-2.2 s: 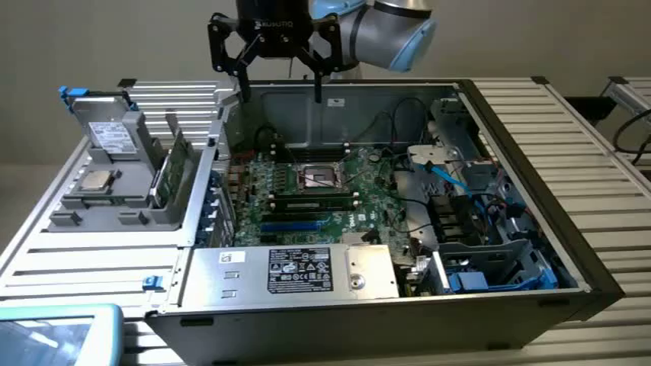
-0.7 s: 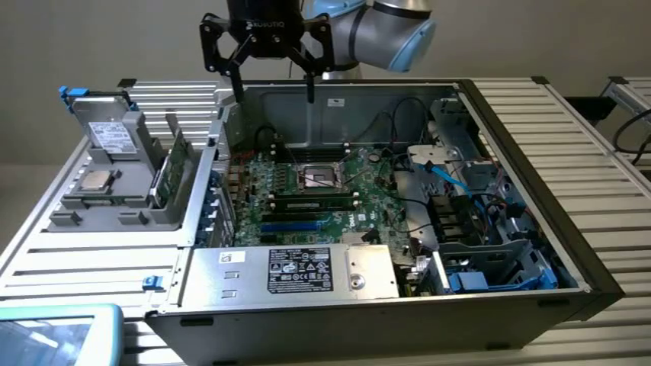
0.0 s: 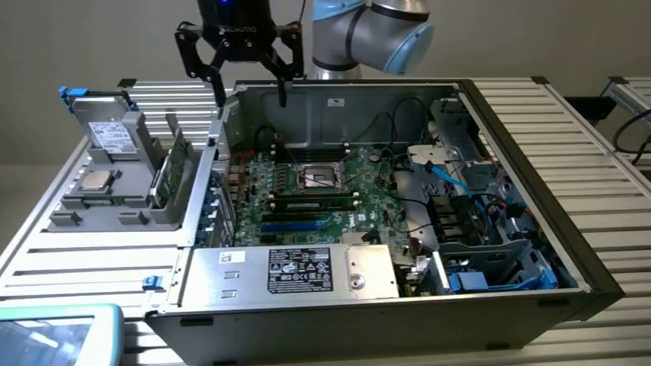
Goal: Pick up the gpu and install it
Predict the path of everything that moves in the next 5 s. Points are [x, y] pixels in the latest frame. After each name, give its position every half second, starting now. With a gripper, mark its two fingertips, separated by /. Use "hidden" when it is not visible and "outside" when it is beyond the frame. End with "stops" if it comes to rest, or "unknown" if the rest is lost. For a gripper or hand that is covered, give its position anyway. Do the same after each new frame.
gripper: [280, 102]/[223, 101] [258, 107]/[216, 106] [238, 111]/[207, 111] [224, 114]/[194, 113] [210, 116]/[180, 116] [197, 119]/[167, 119] [183, 122]/[154, 122] [171, 124]/[142, 124] [165, 125]/[137, 125] stops

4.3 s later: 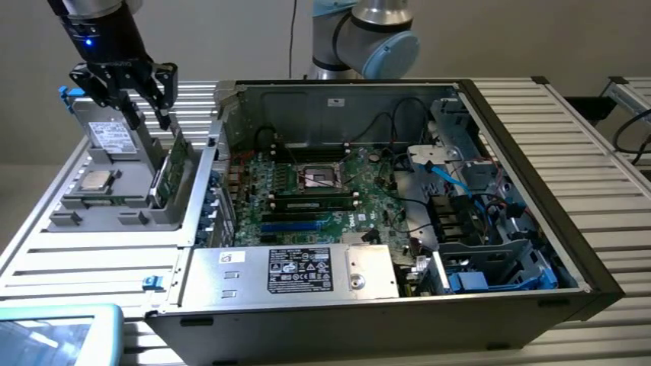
gripper: [165, 125]/[137, 125] [165, 125]/[137, 125] [165, 125]/[137, 125] [166, 130]/[138, 130] [166, 138]/[138, 138] [166, 146]/[138, 146] [168, 151]/[140, 150] [170, 154]/[143, 154] [172, 157]/[145, 157] [174, 161]/[147, 160] [175, 164]/[150, 164]

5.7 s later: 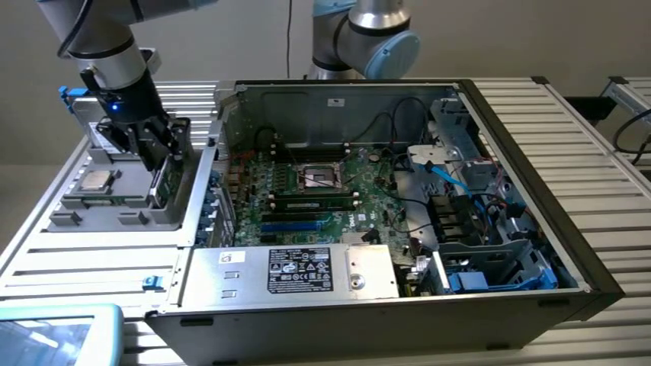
green graphics card: [171, 171] [171, 171] [171, 171] [171, 171] [171, 171] [171, 171] [170, 171] [170, 171] [168, 171] [165, 166] [161, 158]
gripper: [178, 167]/[153, 166] [176, 167]/[151, 166] [175, 167]/[150, 166] [175, 168]/[150, 166] [175, 170]/[150, 169] [177, 169]/[151, 169] [175, 169]/[154, 168] [173, 169]/[157, 169] [170, 169]/[160, 169] [169, 167]/[159, 167] [164, 157]/[154, 157]

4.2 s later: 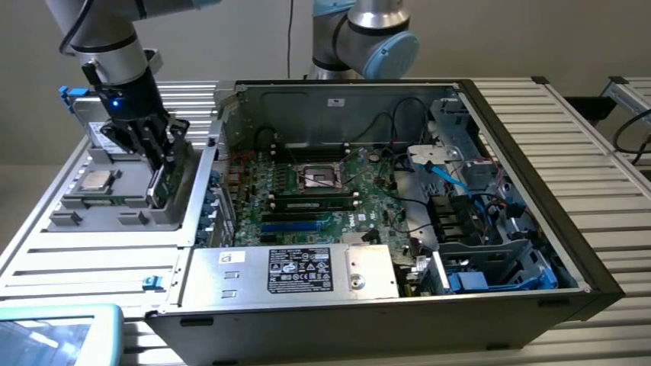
green graphics card: [168, 171] [164, 163] [160, 155] [155, 147] [151, 137] [145, 126] [139, 113] [132, 101] [126, 88] [120, 75] [115, 64]
gripper: [170, 169]/[160, 169] [167, 163]/[157, 163] [162, 153]/[152, 153] [158, 142]/[147, 142] [153, 131]/[141, 131] [147, 119]/[136, 119] [142, 106]/[130, 106] [136, 93]/[123, 93] [129, 78]/[116, 78] [122, 64]/[109, 63] [117, 52]/[103, 52]

